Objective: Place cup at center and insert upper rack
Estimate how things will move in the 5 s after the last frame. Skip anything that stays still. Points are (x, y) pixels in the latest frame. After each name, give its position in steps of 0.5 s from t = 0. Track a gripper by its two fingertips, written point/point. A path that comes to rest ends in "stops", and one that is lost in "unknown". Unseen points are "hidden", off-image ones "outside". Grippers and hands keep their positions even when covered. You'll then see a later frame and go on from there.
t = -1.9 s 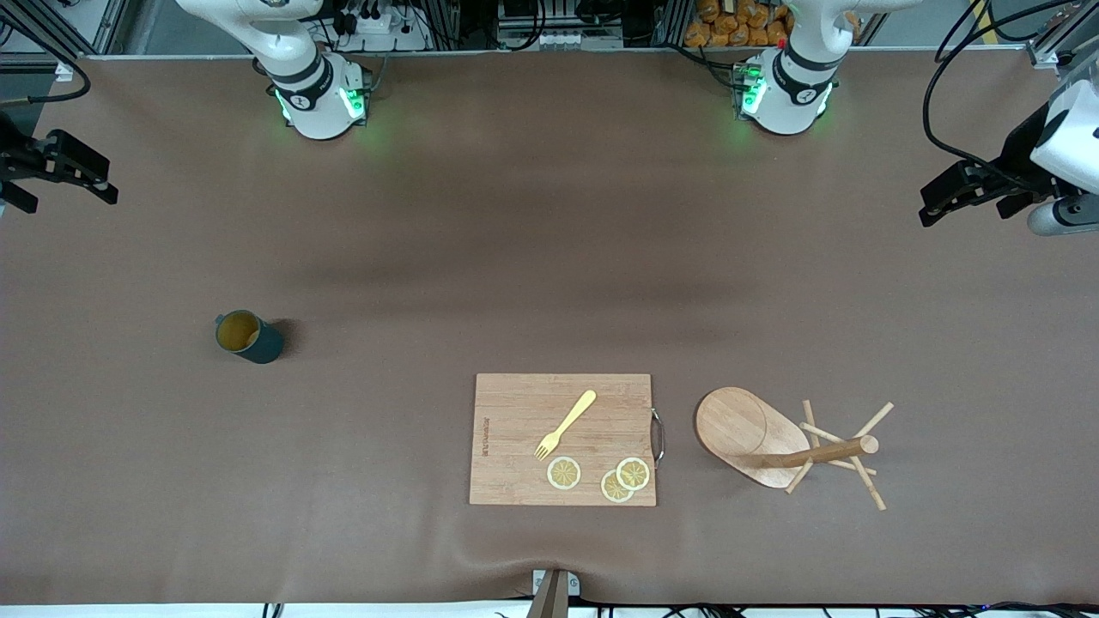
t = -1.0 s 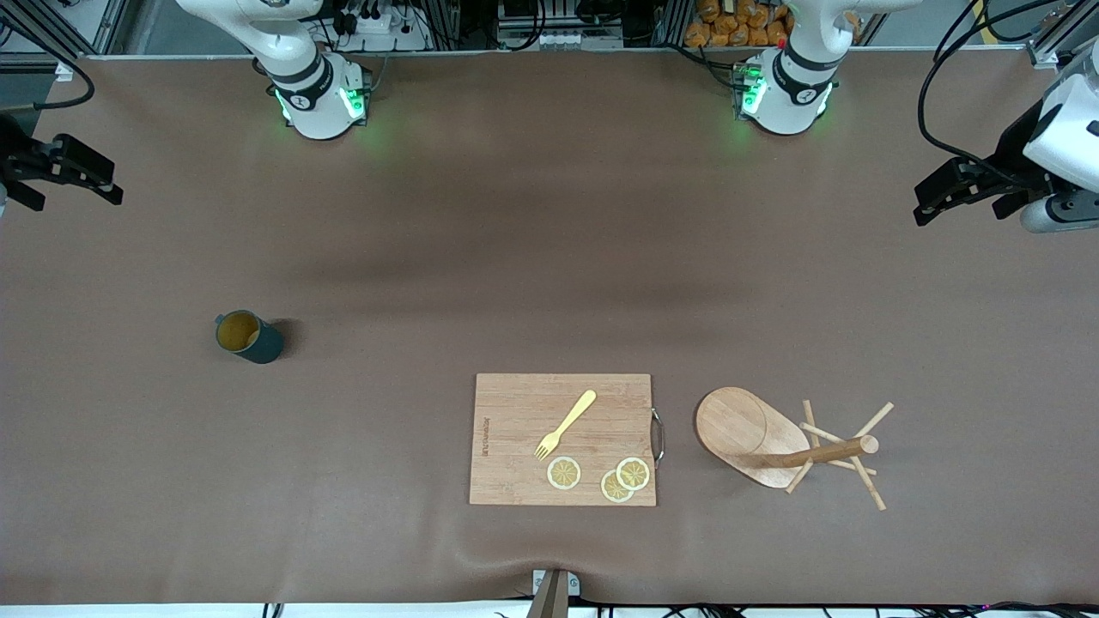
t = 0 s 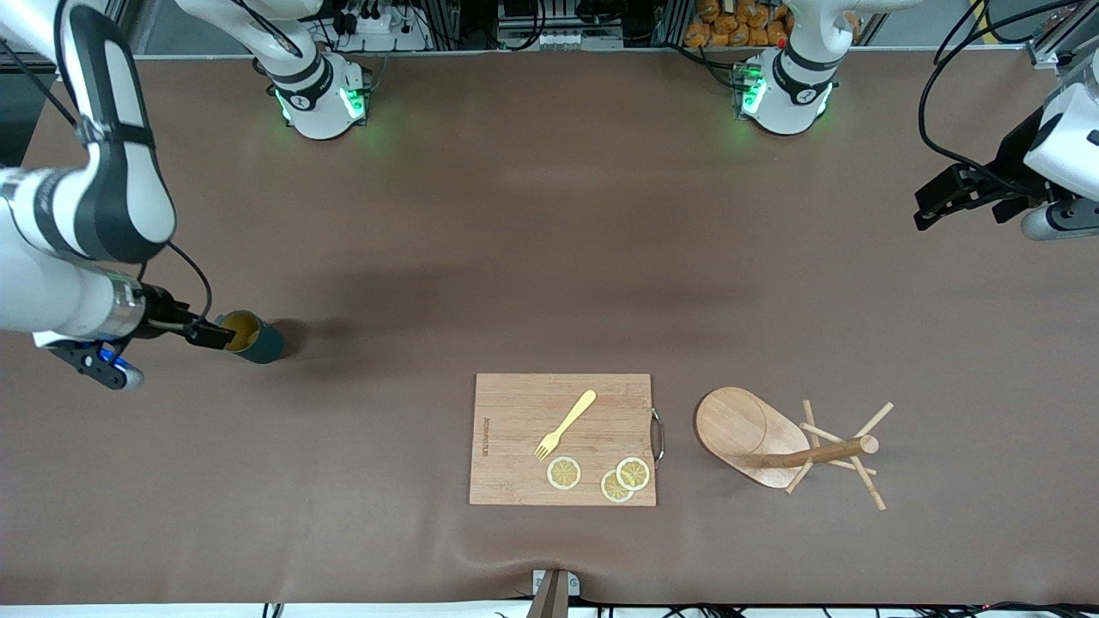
dark teal mug: (249, 336) (249, 336) (249, 336) (244, 338) (242, 339) (289, 324) (387, 294) (474, 259) (532, 226) (543, 228) (549, 233)
robot's left gripper: (920, 225)/(992, 218) (910, 239)/(980, 231) (910, 251)/(980, 244) (909, 251)/(980, 244) (909, 251)/(978, 244) (901, 252)/(968, 246) (907, 239)/(976, 232) (925, 217)/(997, 209) (917, 221)/(988, 213) (906, 224)/(976, 217) (898, 225)/(968, 219)
robot's right gripper: (187, 310)/(230, 335) (217, 328)/(255, 355) (230, 335)/(261, 358) (244, 347)/(247, 350) (245, 348)/(247, 349) (285, 335)/(286, 336) (393, 306)/(395, 308) (481, 271)/(482, 273) (535, 239)/(536, 241) (554, 242)/(554, 244) (556, 243)/(557, 245)

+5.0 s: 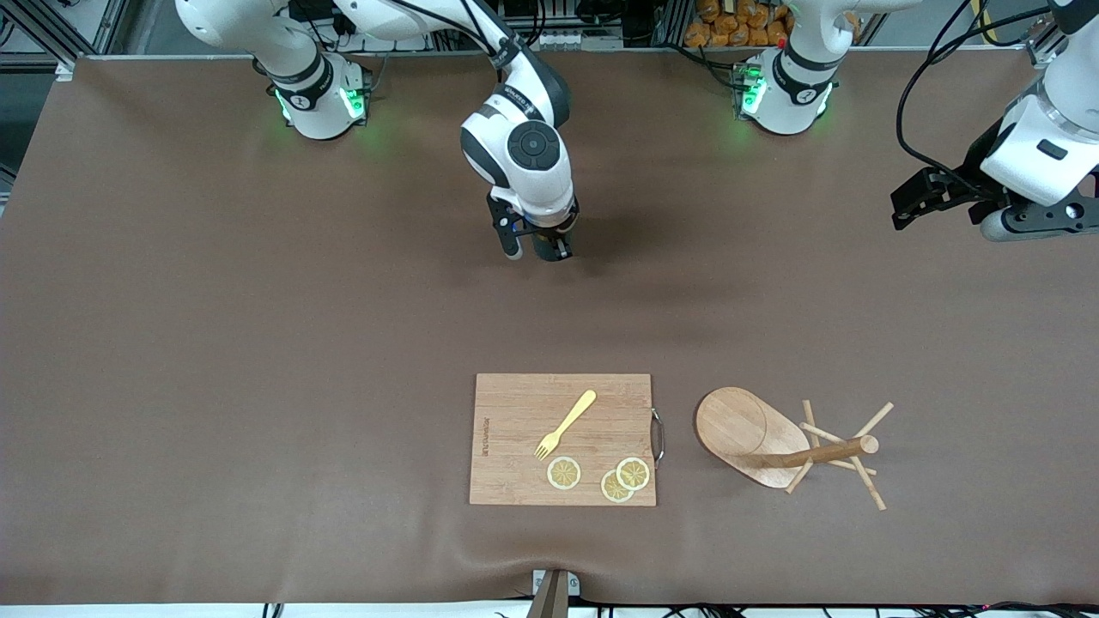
robot's left gripper: (898, 225)/(968, 219) (895, 222)/(966, 217) (869, 203)/(941, 197) (749, 168)/(817, 155) (639, 152)/(698, 127) (552, 154)/(601, 124) (514, 173)/(552, 141) (495, 193)/(527, 161) (500, 214)/(524, 183) (514, 225)/(533, 199) (518, 225)/(532, 205)
robot's right gripper: (556, 243)/(557, 245) (552, 236)/(559, 254) (519, 236)/(547, 270) (425, 282)/(468, 307) (255, 295)/(311, 301) (106, 240)/(174, 242) (84, 238)/(153, 243) (87, 243)/(152, 254) (85, 241)/(145, 249) (106, 244)/(167, 251) (109, 249)/(173, 255)

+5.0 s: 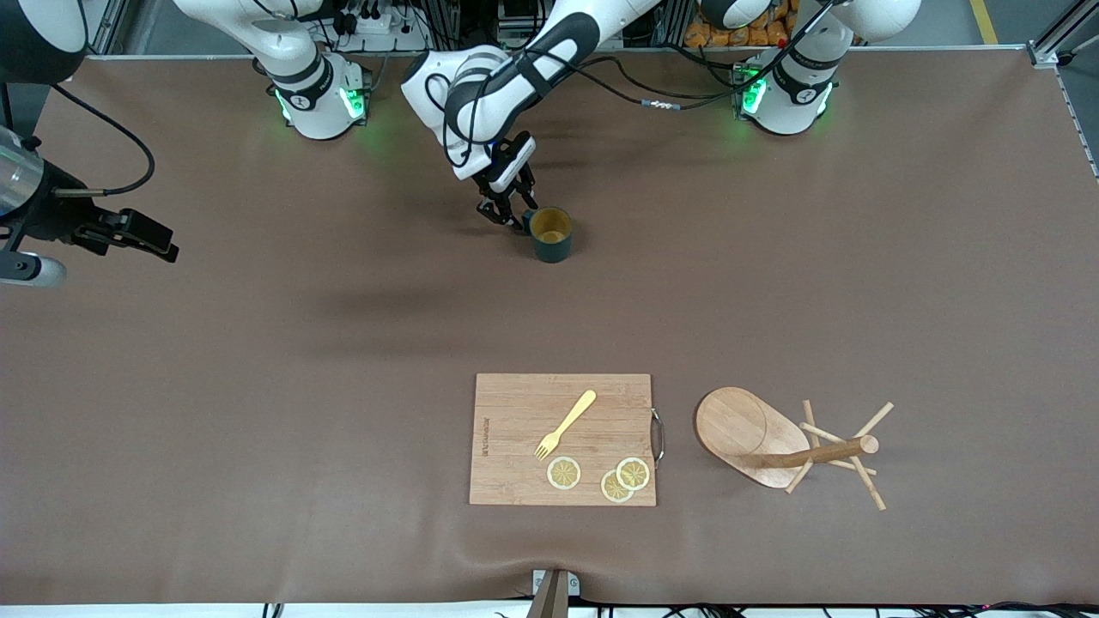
dark teal mug: (549, 233) (549, 233) (546, 239) (542, 256) (551, 279) (577, 302) (615, 335) (649, 362) (701, 400) (740, 419) (770, 419)
robot's left gripper: (518, 225)/(532, 205) (523, 226)/(532, 212) (520, 227)/(525, 220) (512, 244)/(517, 236) (515, 263)/(520, 254) (541, 280)/(545, 270) (592, 315)/(597, 303) (622, 337)/(627, 325) (694, 380)/(695, 366) (749, 402)/(747, 387) (789, 402)/(787, 388)

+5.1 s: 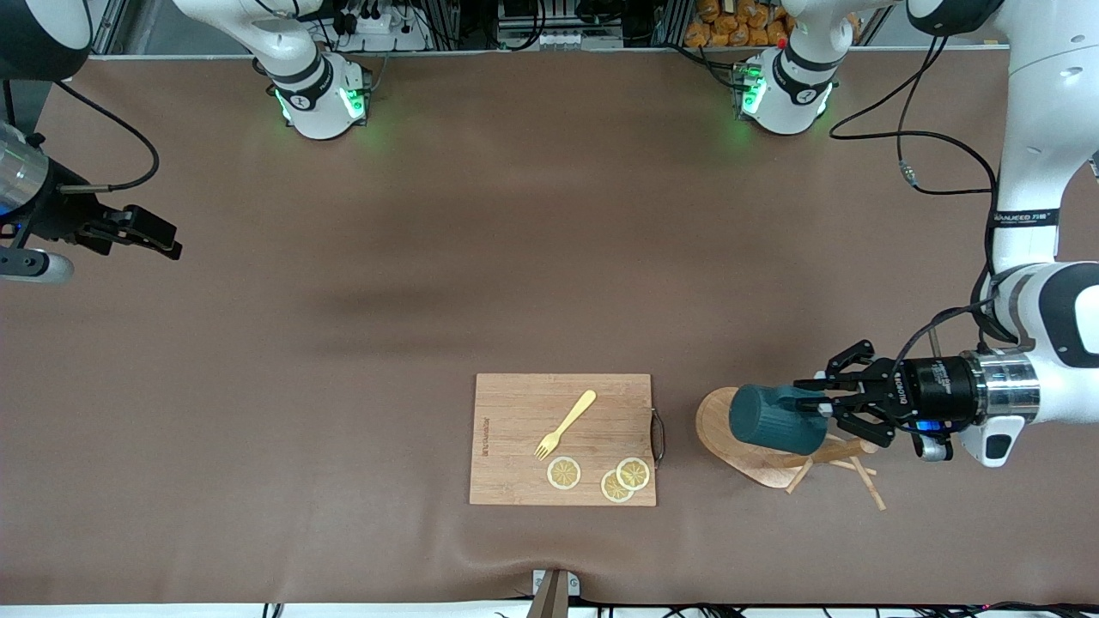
dark teal mug: (778, 419) (796, 422) (804, 425) stops
robot's left gripper: (796, 403)/(794, 388) (818, 408)/(814, 394) (829, 411)/(825, 397) (831, 413)/(827, 400) (827, 415)/(823, 401) (826, 415)/(822, 402) (826, 415)/(822, 402) (826, 415)/(822, 402) (828, 416)/(823, 402) (831, 424)/(822, 394) (856, 442)/(836, 380)

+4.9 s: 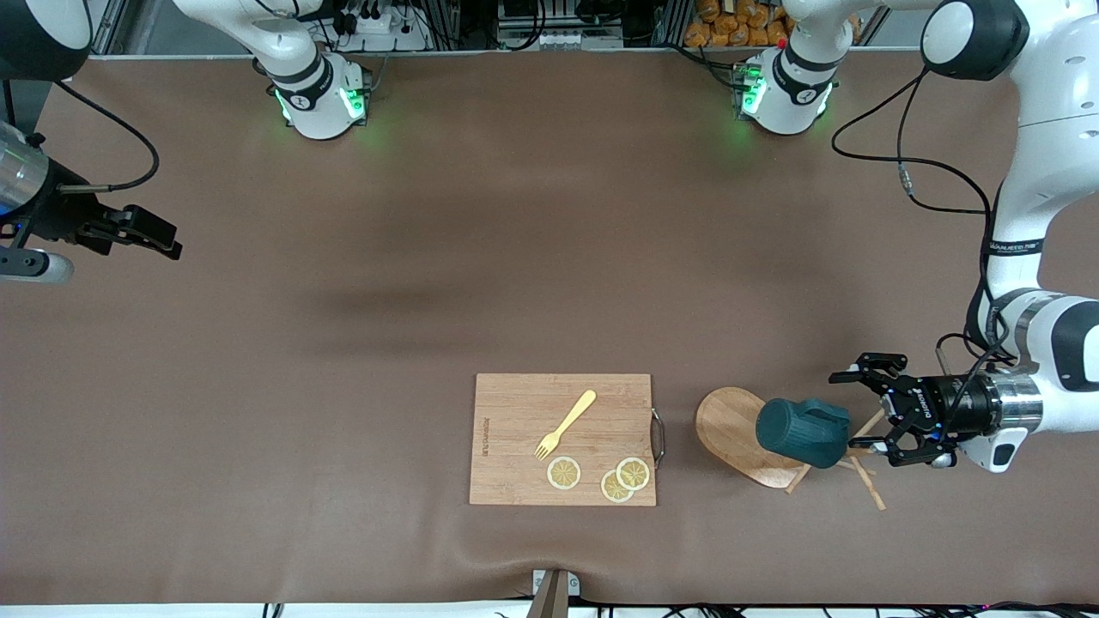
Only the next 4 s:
robot's left gripper: (851, 441)/(832, 381) (897, 412)/(875, 349) (862, 346)/(865, 294) (841, 315)/(870, 271) (810, 293)/(861, 261) (904, 273)/(965, 254) (925, 243)/(992, 233) (927, 223)/(997, 214) (927, 205)/(998, 196)

